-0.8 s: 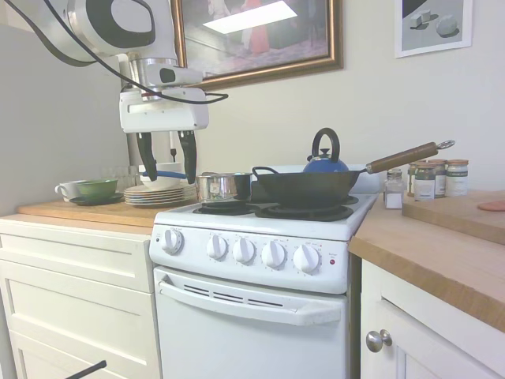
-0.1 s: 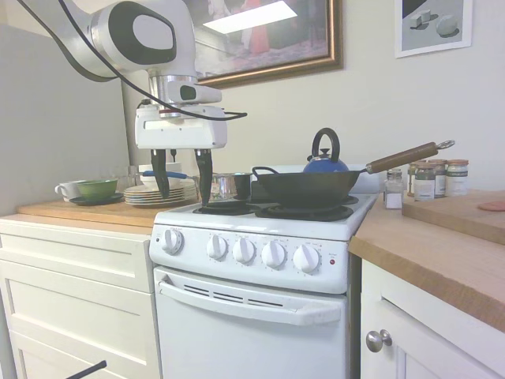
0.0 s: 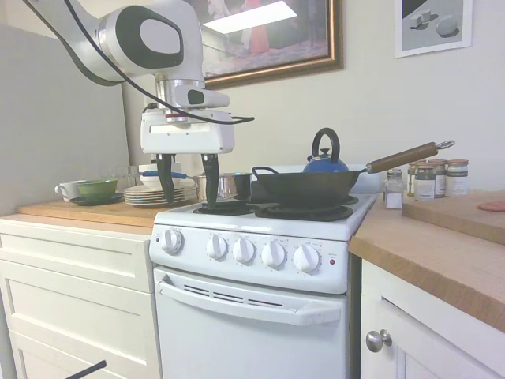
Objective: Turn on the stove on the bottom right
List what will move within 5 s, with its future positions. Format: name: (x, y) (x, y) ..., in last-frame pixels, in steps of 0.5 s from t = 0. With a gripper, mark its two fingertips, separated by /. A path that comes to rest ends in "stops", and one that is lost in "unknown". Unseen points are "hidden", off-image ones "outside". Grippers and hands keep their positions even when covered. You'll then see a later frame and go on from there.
gripper: (207, 203)/(175, 200) (232, 226)/(197, 222) (252, 238)/(224, 236) (267, 240)/(254, 239) (279, 238)/(278, 238) (292, 247)/(292, 247) (300, 250)/(300, 250) (303, 250)/(303, 250) (310, 249)/(310, 249) stops

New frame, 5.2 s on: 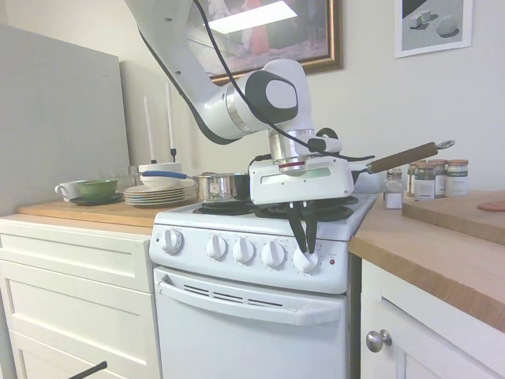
gripper: (306, 248)/(306, 248) (296, 249)/(296, 249) (291, 257)/(291, 257) (291, 259)/(291, 259) (291, 265)/(291, 265) (294, 270)/(294, 270) (295, 267)/(295, 267) (277, 247)/(277, 247) (262, 238)/(262, 238) (257, 230)/(252, 229) (260, 227)/(242, 224)

